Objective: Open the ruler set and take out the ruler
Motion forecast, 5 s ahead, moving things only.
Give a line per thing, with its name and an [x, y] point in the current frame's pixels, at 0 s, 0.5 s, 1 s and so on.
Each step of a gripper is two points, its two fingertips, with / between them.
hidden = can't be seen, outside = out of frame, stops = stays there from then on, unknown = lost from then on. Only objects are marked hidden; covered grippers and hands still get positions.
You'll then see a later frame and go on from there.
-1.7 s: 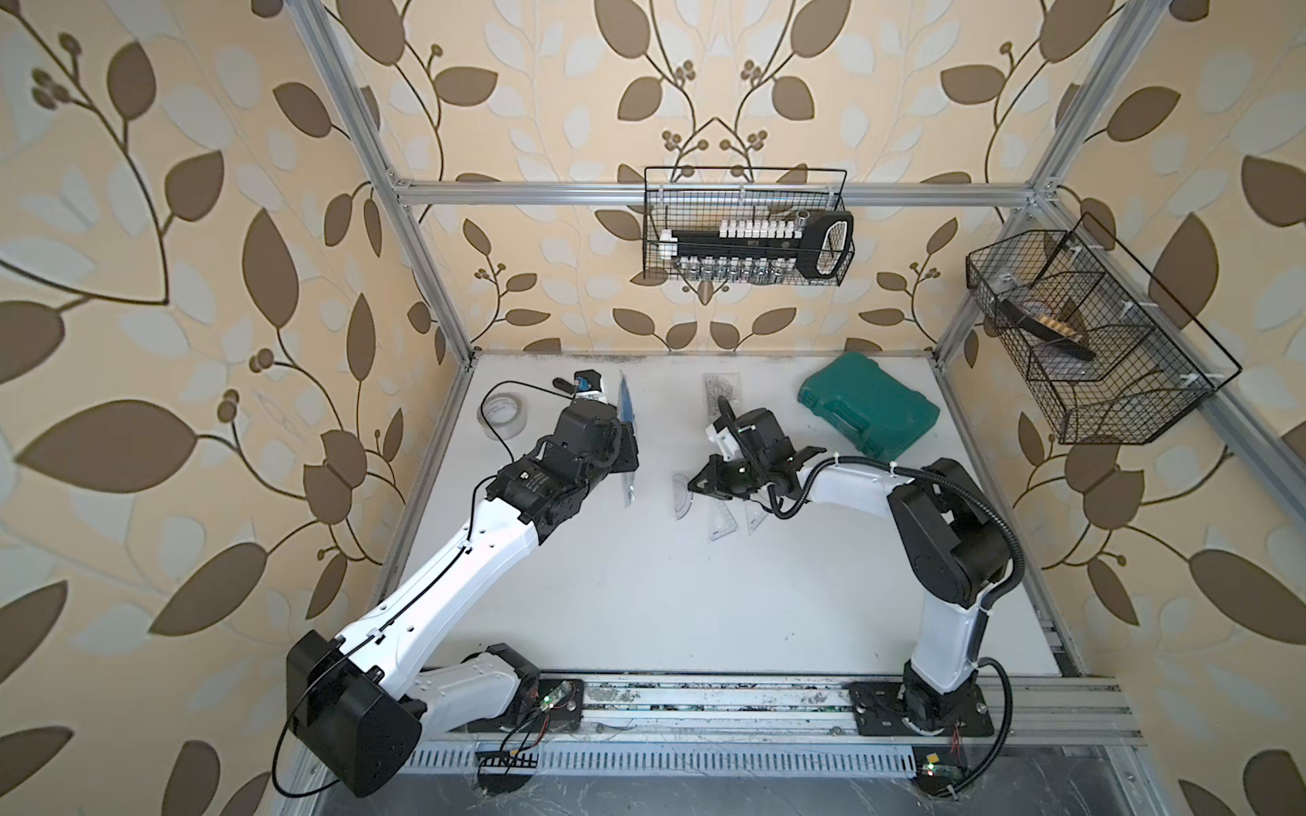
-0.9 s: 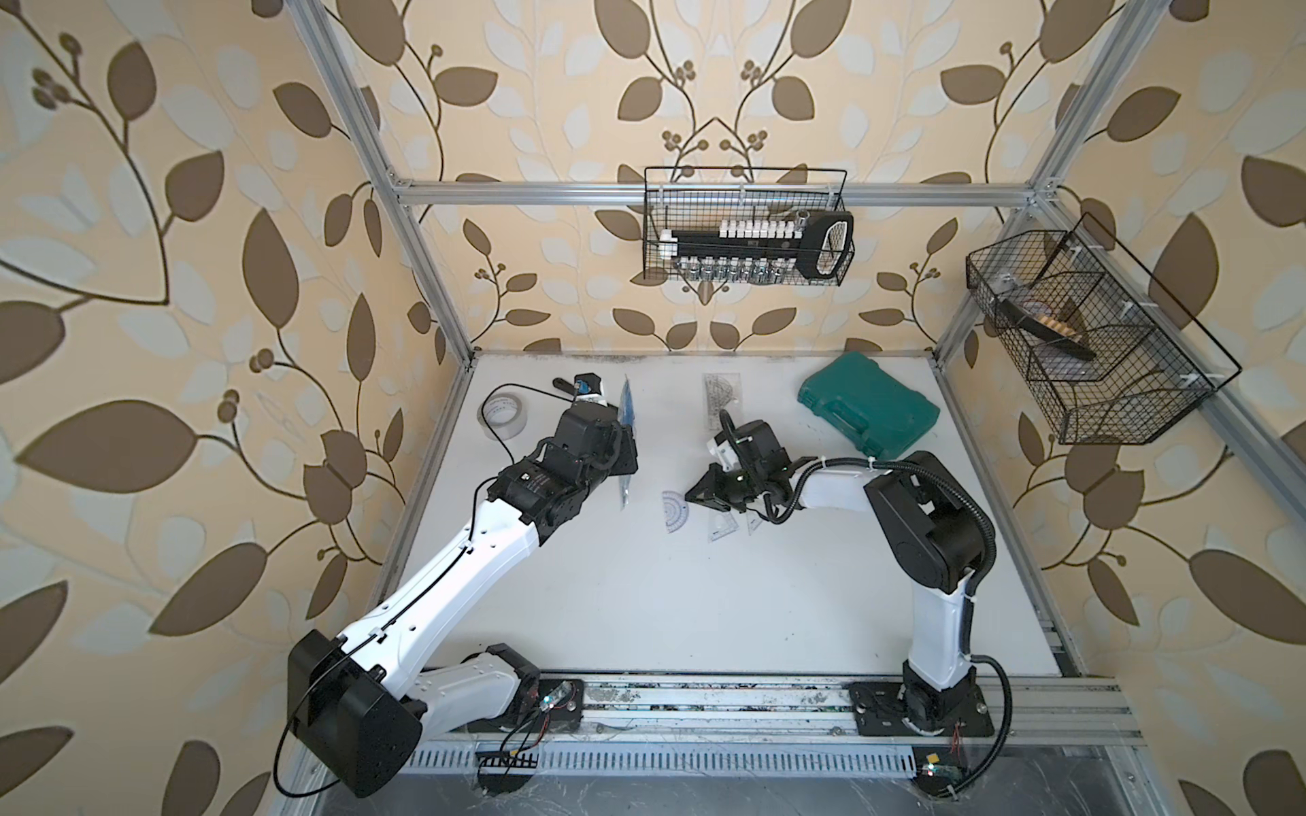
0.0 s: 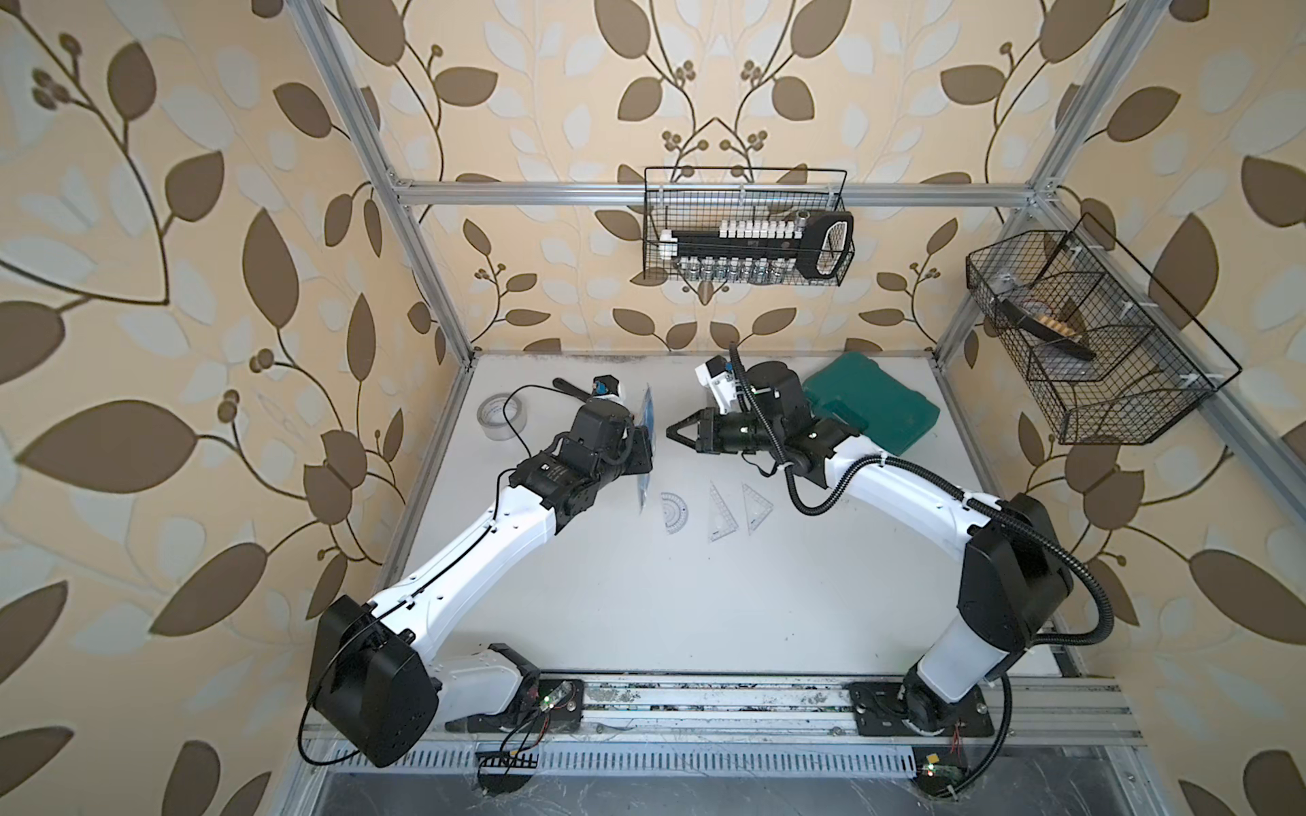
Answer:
blue ruler set pouch: [645, 447] [650, 446] [651, 447] [657, 447] [657, 445] [653, 445] [646, 442] [606, 453] [550, 509] [540, 513] [535, 518]
clear straight ruler: [645, 457] [651, 456] [656, 455] [663, 453] [665, 450] [662, 445] [687, 429] [689, 446] [654, 511] [644, 517] [641, 526]
robot's left gripper: [639, 439]/[641, 439] [642, 437]/[644, 436] [649, 433]/[651, 433] [657, 432]/[659, 432] [656, 430]/[658, 430] [648, 431]/[650, 431] [644, 432]/[645, 432] [594, 441]/[596, 441] [541, 487]/[543, 487] [540, 489]/[542, 489] [536, 494]/[558, 495]
robot's right gripper: [668, 433]/[668, 433] [650, 441]/[650, 441] [654, 446]/[660, 447] [648, 446]/[657, 447] [640, 441]/[644, 442] [651, 435]/[651, 435] [687, 418]/[688, 418] [688, 430]/[688, 430] [650, 503]/[650, 503] stops

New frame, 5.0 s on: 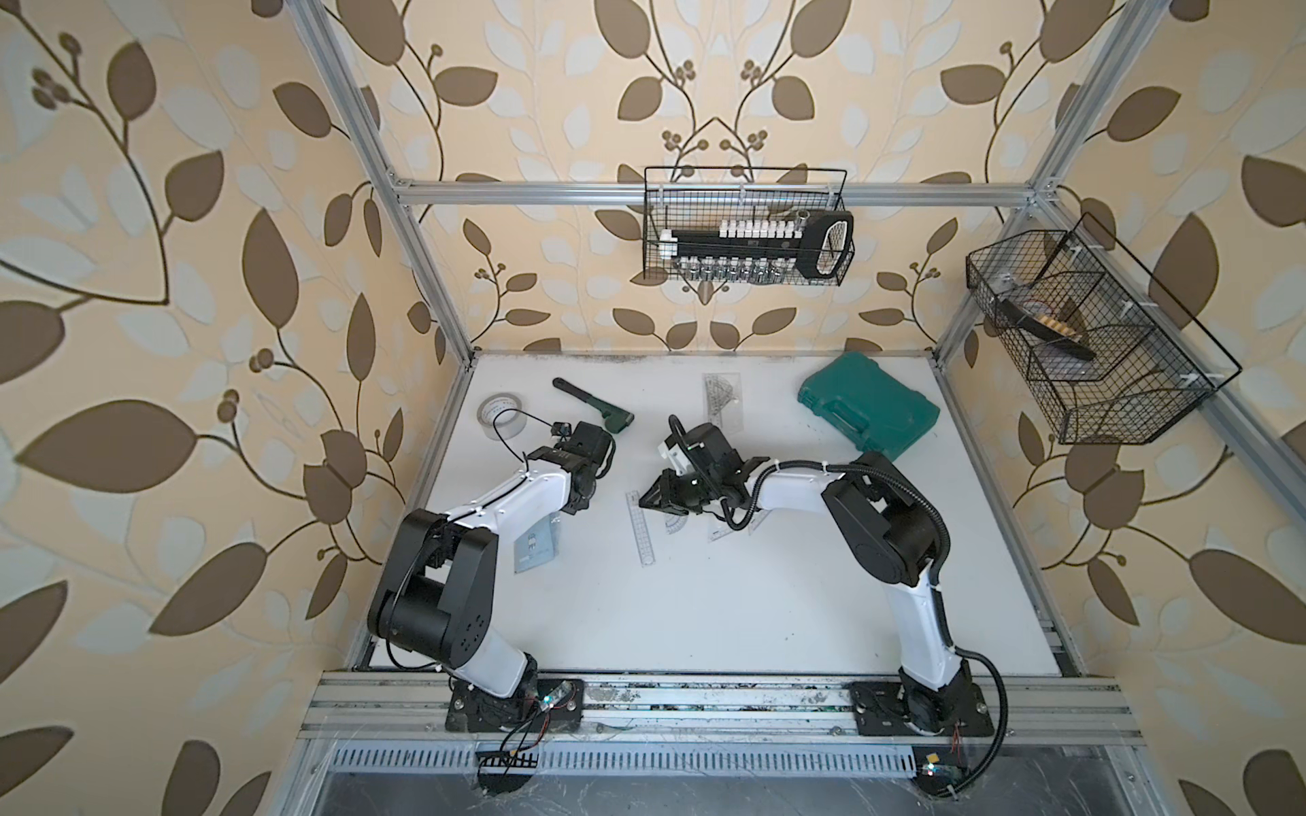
clear ruler set pouch: [722, 402] [722, 402] [722, 402] [722, 402] [722, 402] [722, 402] [722, 402] [727, 408] [741, 400] [749, 394] [737, 404]
clear triangle ruler: [718, 402] [718, 402] [718, 402] [718, 402] [718, 402] [718, 402] [718, 402] [723, 408] [737, 400] [745, 395] [734, 406]
robot's left gripper: [534, 494]/[559, 495] [542, 455]/[591, 450] [629, 421]/[675, 420] [703, 397]/[715, 395] [714, 403]/[717, 402] [709, 412]/[709, 412] [709, 412]/[710, 412] [691, 416]/[716, 406] [677, 429]/[707, 414] [696, 421]/[708, 394] [707, 401]/[700, 369]
robot's right gripper: [640, 503]/[646, 505] [664, 461]/[674, 465] [733, 399]/[745, 405] [754, 418]/[766, 426] [745, 413]/[757, 422] [730, 408]/[741, 418] [731, 410]/[735, 414] [736, 419]/[736, 419] [752, 405]/[752, 405] [757, 392]/[757, 392] [743, 408]/[743, 408]

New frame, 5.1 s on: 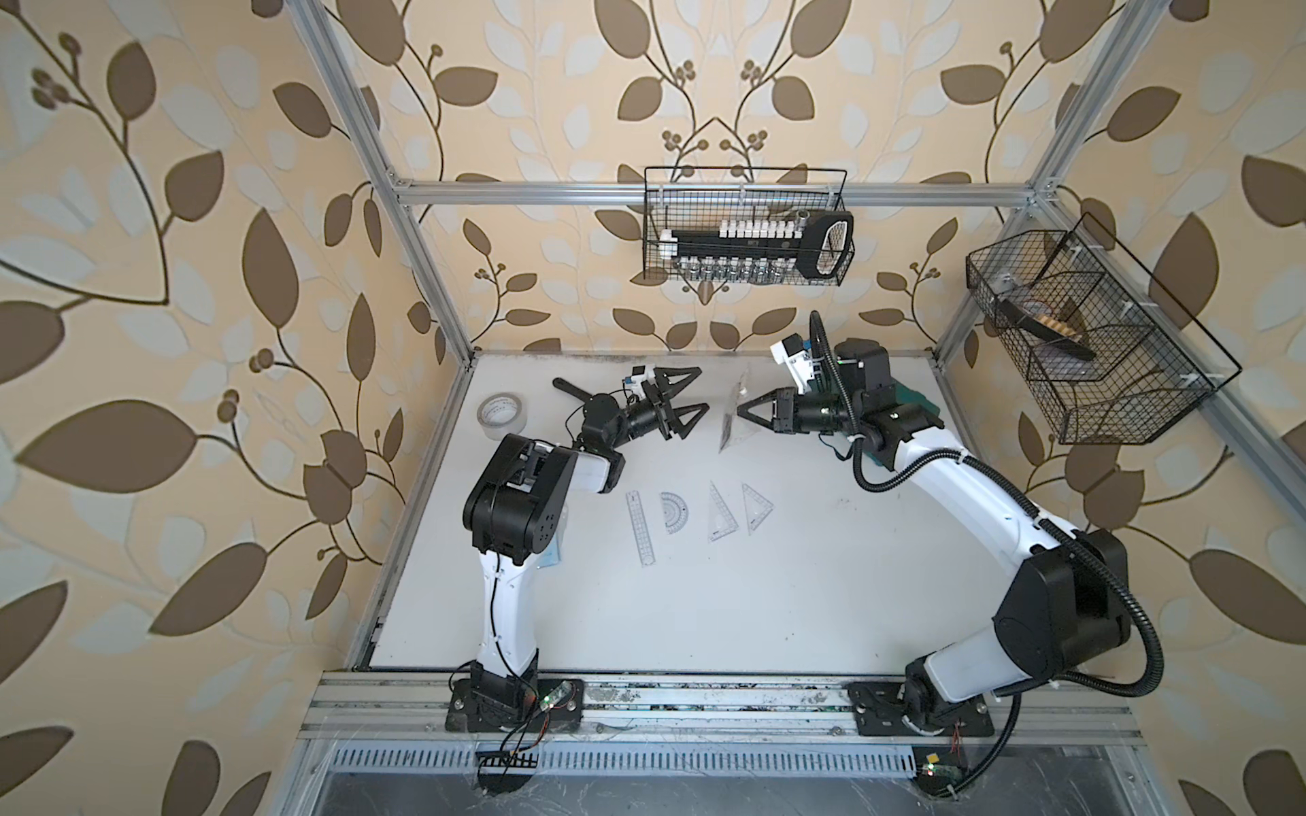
clear ruler set pouch: [733, 408] [716, 416] [720, 422] [720, 414] [722, 409] [721, 411] [715, 416] stops
clear triangle ruler: [731, 410] [714, 418] [716, 422] [716, 414] [716, 409] [715, 409] [708, 411] stops
robot's left gripper: [708, 403]/[700, 370] [723, 415]/[715, 379] [724, 402]/[716, 373] [722, 398]/[717, 378] [720, 396]/[719, 394] [720, 401]/[720, 398] [711, 405]/[713, 404] [702, 423]/[705, 423] stops
robot's right gripper: [738, 411]/[739, 411] [723, 413]/[723, 413] [729, 428]/[729, 428] [741, 419]/[741, 419] [743, 414]/[743, 414] [742, 415]/[755, 416] [765, 408]/[786, 407] [733, 438]/[752, 434] [719, 441]/[739, 436] [719, 436]/[738, 433] [725, 431]/[742, 428]

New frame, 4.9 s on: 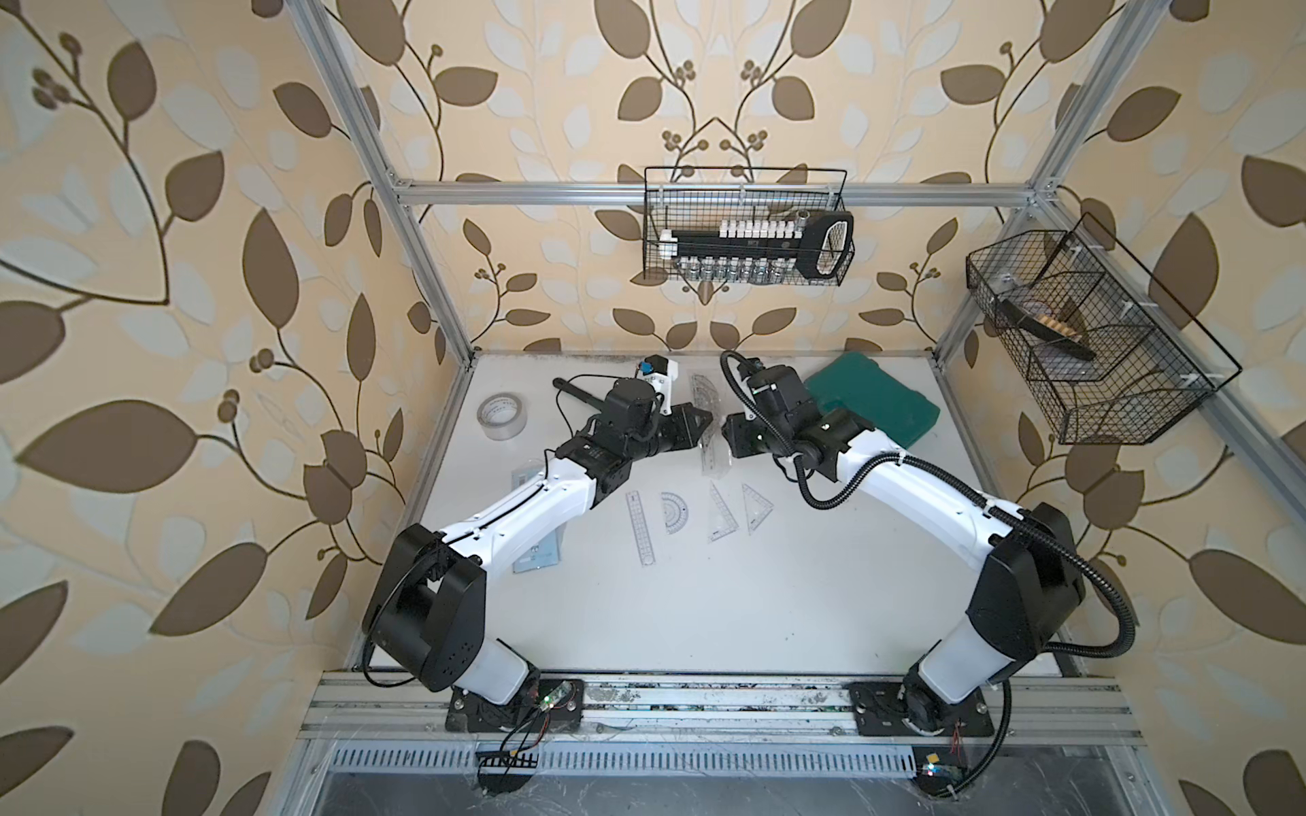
robot's right gripper: [724, 431]/[741, 428] [728, 428]/[742, 425] [732, 423]/[732, 423] [745, 420]/[745, 420] [740, 416]/[750, 415] [723, 424]/[744, 420] [727, 417]/[750, 414] [729, 411]/[749, 409] [733, 413]/[734, 413] [743, 407]/[744, 407] [753, 407]/[754, 407]

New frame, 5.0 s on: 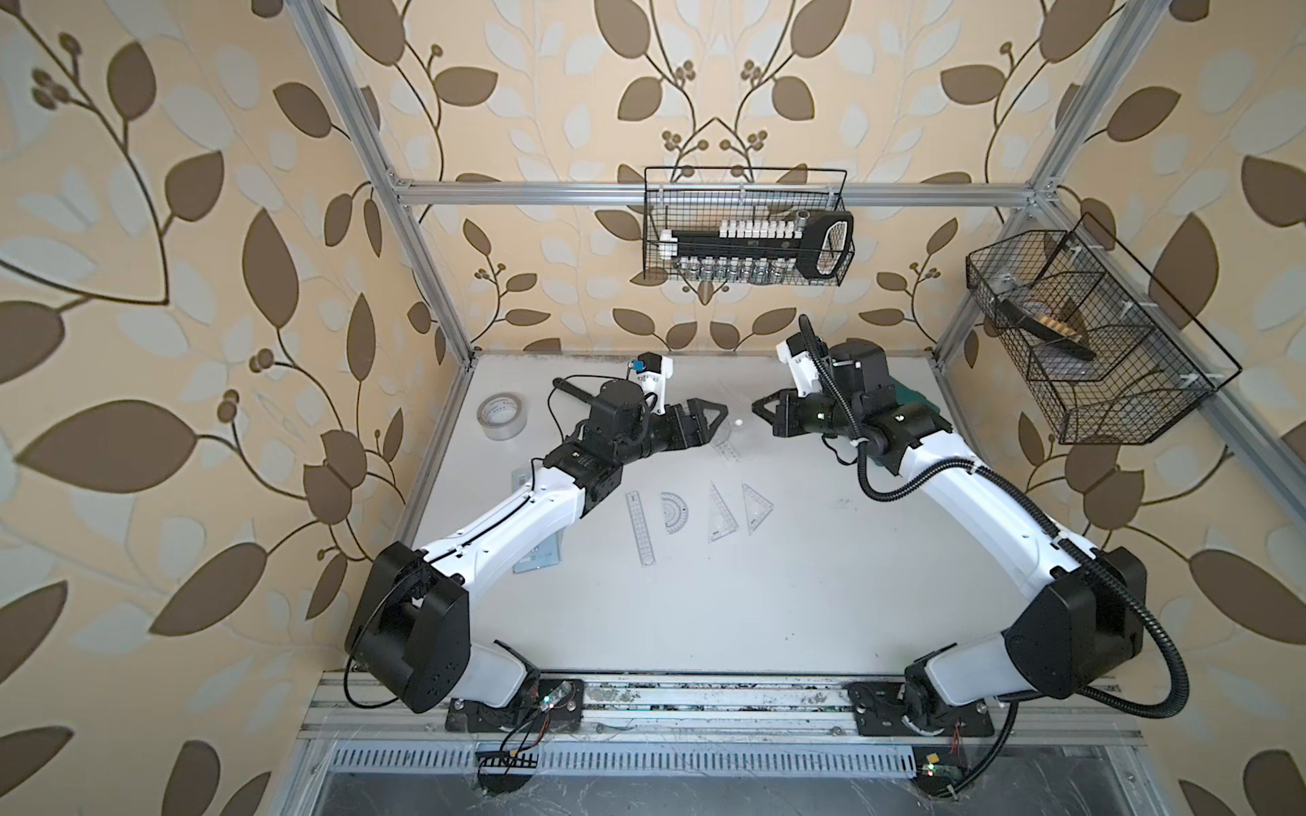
clear ruler set pouch: [727, 428] [765, 455] [780, 465] [775, 465] [775, 463] [771, 465] [767, 468] [767, 473] [765, 477] [771, 475] [784, 468]
clear triangle ruler: [718, 424] [761, 457] [776, 465] [773, 465] [771, 463] [769, 465] [765, 468] [763, 471] [763, 475] [769, 473] [775, 487]
robot's left gripper: [693, 416]/[726, 410] [681, 420]/[721, 412] [686, 426]/[722, 418] [751, 439]/[766, 436] [771, 465]/[783, 462] [766, 464]/[783, 459] [762, 462]/[777, 459] [762, 463]/[768, 462] [765, 461]/[766, 461] [767, 460]/[768, 459] [760, 439]/[761, 439]
robot's right gripper: [753, 407]/[754, 407] [773, 438]/[773, 438] [791, 443]/[791, 443] [786, 446]/[787, 446] [788, 439]/[788, 439] [780, 444]/[781, 444] [775, 443]/[775, 443] [775, 443]/[775, 443] [779, 447]/[780, 447] [783, 454]/[784, 454] [791, 452]/[791, 452]

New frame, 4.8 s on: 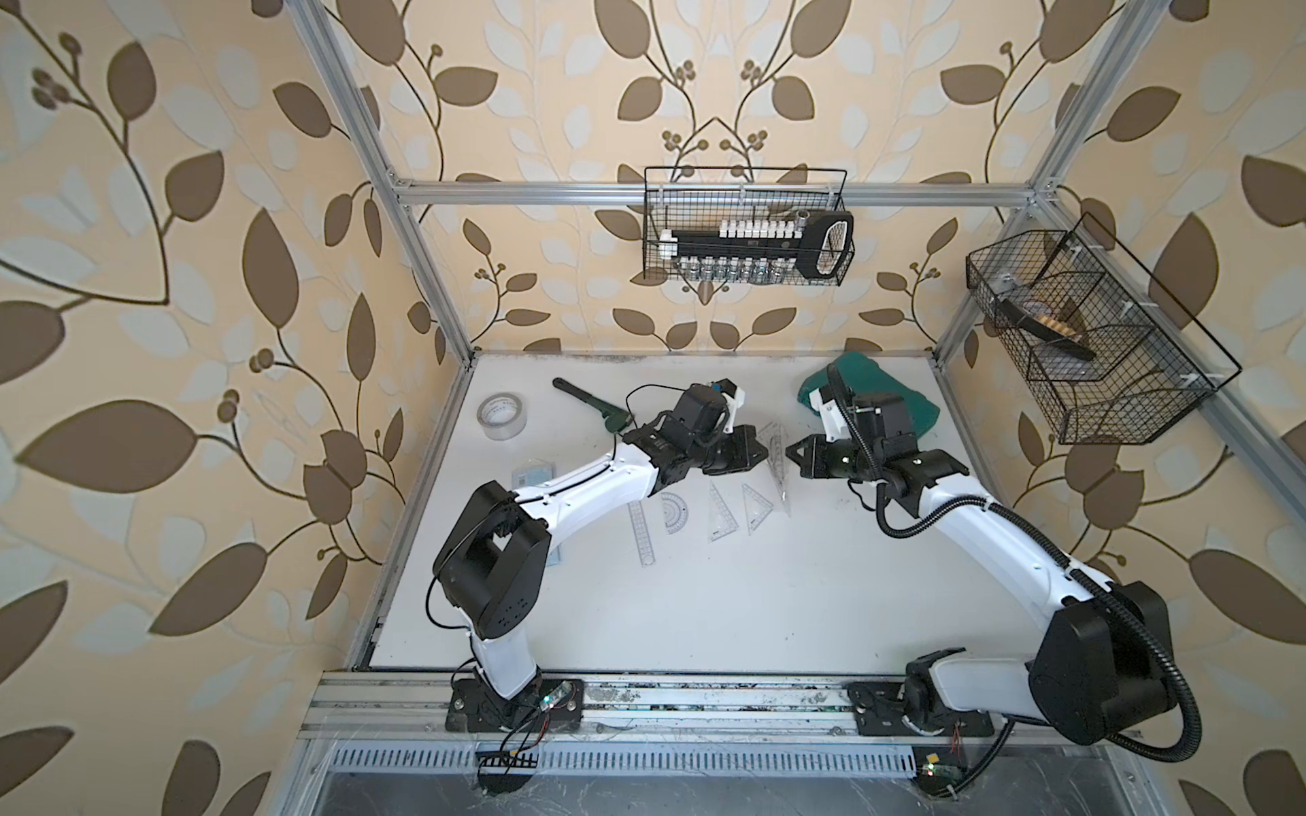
clear ruler set pouch: [777, 469] [792, 467] [807, 464] [815, 466] [814, 469] [808, 473] [804, 474] [799, 474] [793, 471] [787, 467] [782, 463]
clear triangle ruler: [773, 465] [776, 512] [778, 559] [786, 580] stops
robot's left gripper: [766, 454]/[768, 454] [743, 453]/[745, 453] [763, 546]/[764, 546] [781, 573]/[783, 572] [763, 568]/[785, 563] [772, 485]/[797, 484] [786, 484]/[809, 483] [787, 486]/[809, 484] [784, 479]/[804, 478] [786, 478]/[788, 478] [777, 472]/[779, 472]
robot's right gripper: [787, 452]/[787, 452] [808, 449]/[808, 449] [828, 450]/[829, 450] [833, 453]/[833, 453] [832, 454]/[832, 455] [822, 463]/[822, 463] [815, 459]/[816, 459] [804, 462]/[805, 462] stops

